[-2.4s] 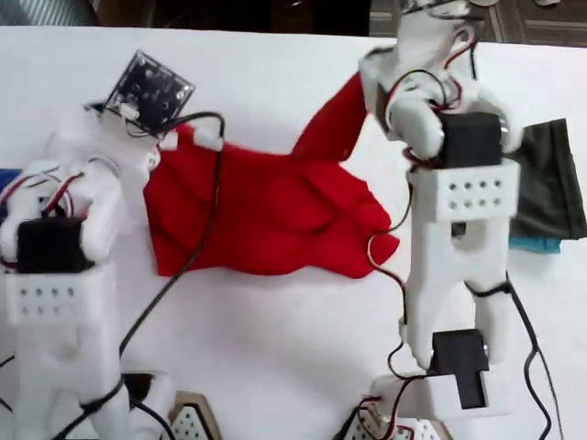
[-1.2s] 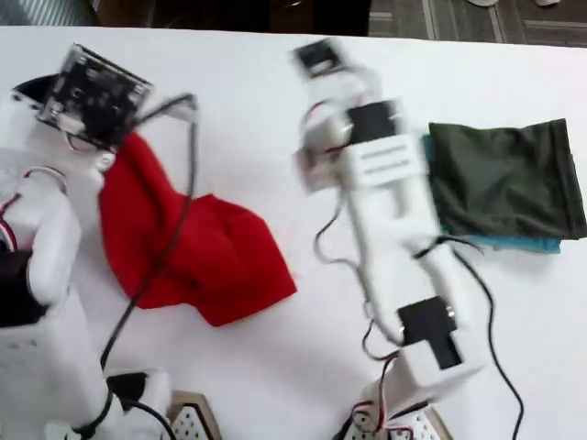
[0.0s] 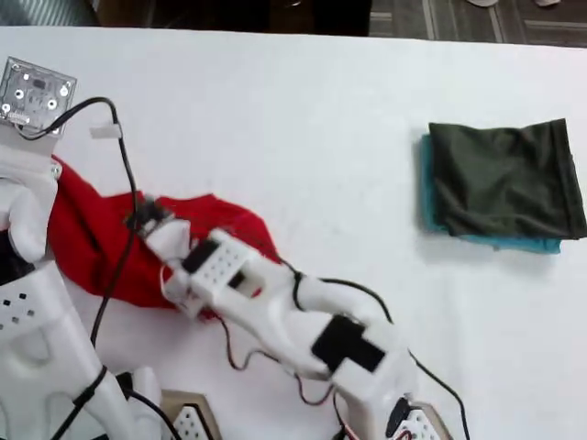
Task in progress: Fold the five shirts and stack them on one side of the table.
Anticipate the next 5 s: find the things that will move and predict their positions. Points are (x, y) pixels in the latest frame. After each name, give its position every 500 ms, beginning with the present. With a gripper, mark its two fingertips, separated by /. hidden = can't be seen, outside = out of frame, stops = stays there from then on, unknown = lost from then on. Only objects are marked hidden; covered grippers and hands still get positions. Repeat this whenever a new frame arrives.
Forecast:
red shirt: (150, 245) (169, 238) (188, 236) (166, 242) (170, 234) (195, 235) (233, 241) (272, 248) (282, 249) stops
left gripper: (11, 133)/(23, 137) (9, 128)/(21, 133) (109, 148)/(120, 153) (4, 201)/(15, 201) (14, 196)/(25, 196) (42, 197)/(53, 198) (81, 202)/(91, 203) (120, 206)/(130, 209) (129, 209)/(139, 212) stops
right gripper: (200, 310)/(209, 302) (270, 215)/(288, 200) (341, 205)/(371, 194) (249, 264)/(271, 247) (265, 239)/(277, 230) (290, 231)/(298, 224) (320, 233)/(330, 227) (350, 235)/(361, 230) (367, 212)/(386, 203) (370, 199)/(397, 192) (354, 201)/(381, 200)

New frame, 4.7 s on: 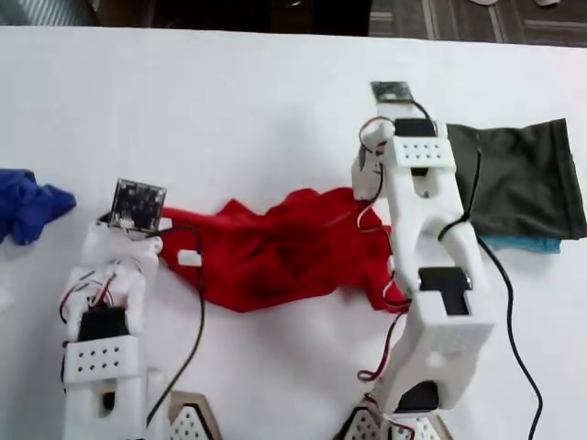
right gripper: (366, 203)/(393, 201) (348, 200)/(375, 200) (336, 199)/(361, 200) (335, 203)/(358, 202) (345, 206)/(363, 204) (356, 209)/(368, 205) (343, 207)/(357, 202) (348, 206)/(365, 201) (343, 210)/(358, 204) (334, 204)/(351, 197) (330, 202)/(350, 195)

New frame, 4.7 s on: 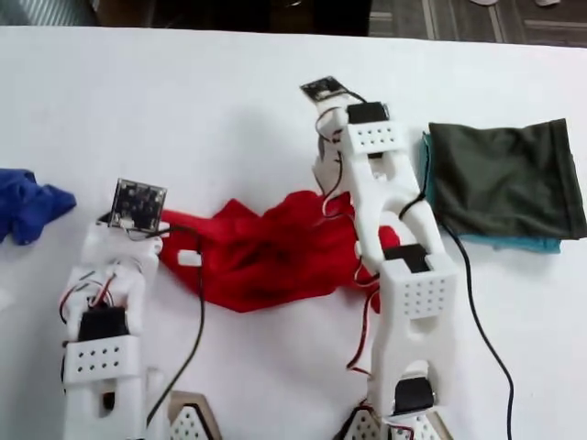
right gripper: (331, 197)/(352, 190) (328, 207)/(348, 199) (323, 212)/(333, 207) (334, 186)/(345, 181) (336, 186)/(350, 180) (338, 185)/(355, 179) (340, 190)/(358, 183) (335, 199)/(349, 193) (327, 192)/(338, 187) (325, 188)/(335, 183) (326, 182)/(336, 177)

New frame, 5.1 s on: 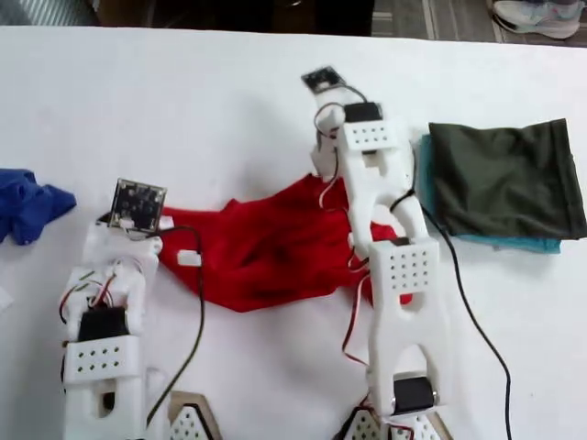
red shirt: (285, 246) (279, 216) (278, 185) (292, 179) (335, 211) (358, 233) (334, 223) (305, 210) (276, 196) (278, 200) (280, 212)
left gripper: (129, 211)/(139, 214) (116, 160)/(128, 165) (75, 104)/(92, 115) (32, 89)/(54, 103) (40, 153)/(62, 167) (67, 191)/(87, 204) (77, 174)/(94, 186) (94, 134)/(109, 143) (120, 73)/(133, 78) (142, 77)/(153, 81) (170, 99)/(179, 103)
right gripper: (327, 181)/(337, 176) (367, 108)/(379, 103) (457, 59)/(474, 56) (549, 49)/(569, 45) (577, 94)/(585, 87) (578, 150)/(581, 140) (541, 76)/(555, 68) (482, 27)/(501, 23) (406, 22)/(420, 20) (389, 40)/(402, 37) (373, 86)/(384, 82)

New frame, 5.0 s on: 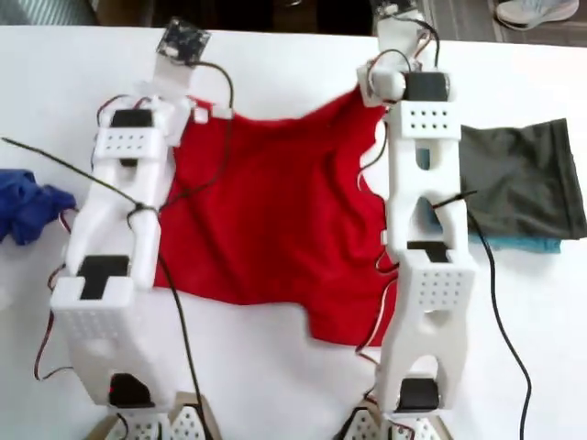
red shirt: (280, 212) (282, 228) (288, 239) (289, 246) (290, 250) (290, 250) (286, 248) (280, 246) (276, 243) (273, 240) (271, 238)
left gripper: (170, 99)/(179, 103) (167, 139)/(174, 144) (156, 192)/(163, 197) (153, 253)/(160, 258) (152, 277)/(159, 281) (124, 215)/(142, 222) (118, 183)/(140, 190) (131, 184)/(150, 188) (142, 180)/(159, 182) (152, 172)/(166, 175) (160, 167)/(172, 169)
right gripper: (373, 86)/(384, 82) (382, 114)/(393, 110) (406, 153)/(417, 149) (399, 246)/(410, 241) (389, 288)/(400, 282) (393, 217)/(419, 215) (384, 183)/(412, 182) (366, 191)/(384, 188) (357, 200)/(373, 195) (354, 210)/(371, 202) (358, 222)/(375, 213)

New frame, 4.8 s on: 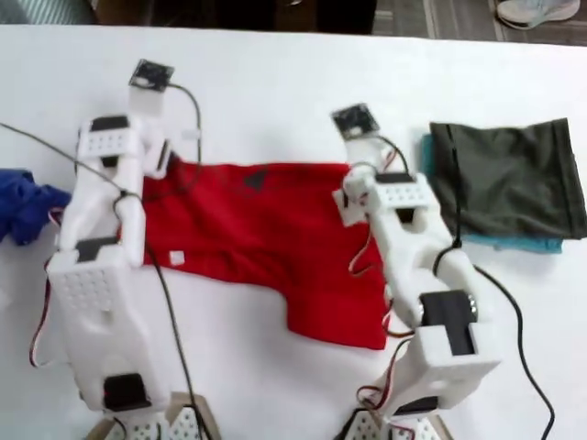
left gripper: (159, 168)/(171, 170) (162, 165)/(174, 167) (166, 162)/(178, 163) (144, 127)/(162, 128) (134, 143)/(155, 143) (138, 174)/(150, 175) (170, 234)/(181, 236) (171, 239)/(182, 241) (160, 239)/(171, 242) stops
right gripper: (352, 216)/(371, 207) (367, 230)/(382, 223) (382, 244)/(394, 238) (363, 252)/(374, 246) (353, 289)/(363, 280) (353, 290)/(363, 281) (368, 279)/(378, 271) (361, 314)/(372, 305) (361, 328)/(372, 319) (342, 314)/(356, 299) (310, 325)/(322, 307)

